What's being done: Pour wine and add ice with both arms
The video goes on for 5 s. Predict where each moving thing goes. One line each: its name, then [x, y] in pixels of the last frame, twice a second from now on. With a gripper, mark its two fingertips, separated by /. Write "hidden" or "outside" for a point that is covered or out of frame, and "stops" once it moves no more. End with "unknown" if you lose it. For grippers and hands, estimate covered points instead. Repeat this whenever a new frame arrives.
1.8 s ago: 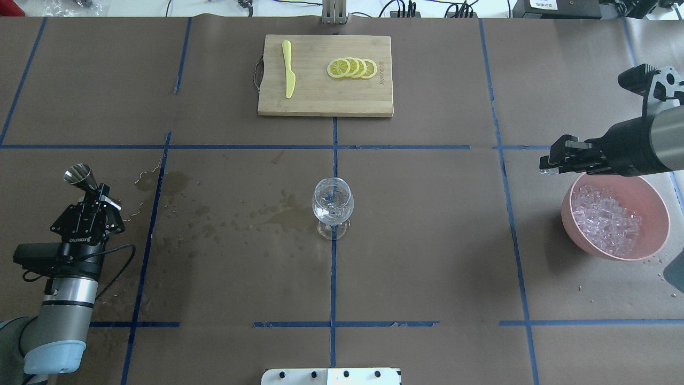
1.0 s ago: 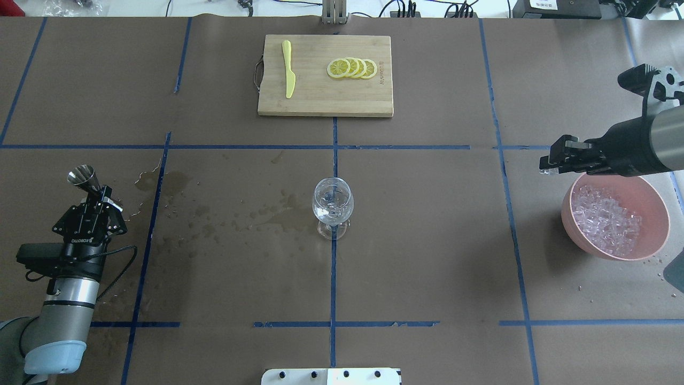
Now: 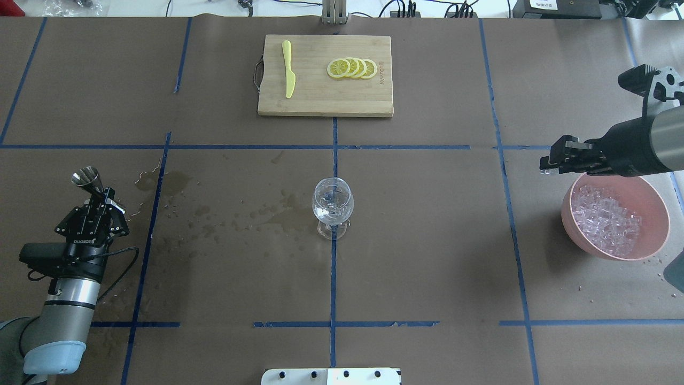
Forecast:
steel jigger: [99, 191] [99, 191] [99, 191] [99, 191] [99, 191] [99, 191] [100, 194] [104, 196] [107, 198] [110, 203] [110, 203]
clear ice cube: [546, 171] [546, 171] [544, 170] [525, 163] [516, 163] [507, 164] [501, 165] [499, 167] [497, 169] [488, 169] [472, 166]
robot's left gripper: [102, 188]/[111, 188] [102, 189]/[111, 188] [102, 189]/[111, 189] [102, 189]/[111, 189] [102, 189]/[111, 189] [102, 189]/[111, 189] [101, 189]/[112, 189] [99, 189]/[113, 189] [99, 189]/[115, 189] [96, 190]/[118, 190] [89, 196]/[130, 197]
robot's right gripper: [539, 165]/[550, 169] [539, 165]/[550, 169] [537, 164]/[547, 167] [518, 156]/[528, 160] [503, 155]/[513, 159] [498, 158]/[508, 162] [494, 159]/[504, 163] [493, 160]/[503, 164] [491, 162]/[502, 166] [482, 162]/[492, 166] [466, 160]/[476, 164]

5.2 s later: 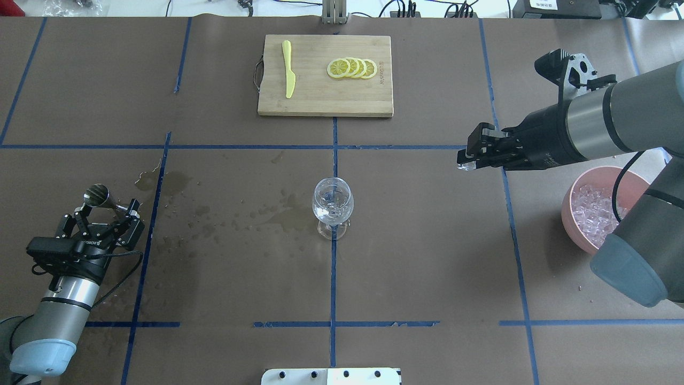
clear ice cube: [464, 166] [453, 162] [416, 169] [375, 178] [339, 186] [335, 190] [332, 195] [332, 200] stops
robot's left gripper: [94, 197]/[135, 200] [79, 206]/[120, 214] [92, 231]/[128, 244] [81, 253]/[116, 271] [63, 242]/[99, 259] [54, 241]/[91, 256] [51, 225]/[89, 241] [47, 221]/[86, 236] [22, 206]/[62, 225] outside/[0, 147] outside
robot's right gripper: [458, 159]/[468, 163] [447, 155]/[457, 159] [432, 157]/[442, 161] [383, 170]/[394, 175] [328, 177]/[340, 181] [321, 183]/[332, 187] [327, 187]/[338, 191] [321, 183]/[352, 194] [337, 156]/[381, 173] [410, 135]/[454, 141] [524, 111]/[568, 104]

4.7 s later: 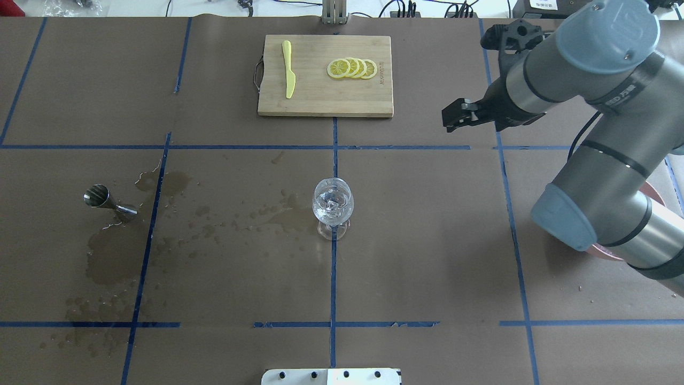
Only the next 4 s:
robot's right gripper: [448, 128]/[493, 127] [573, 100]/[614, 91] outside outside outside outside outside outside outside

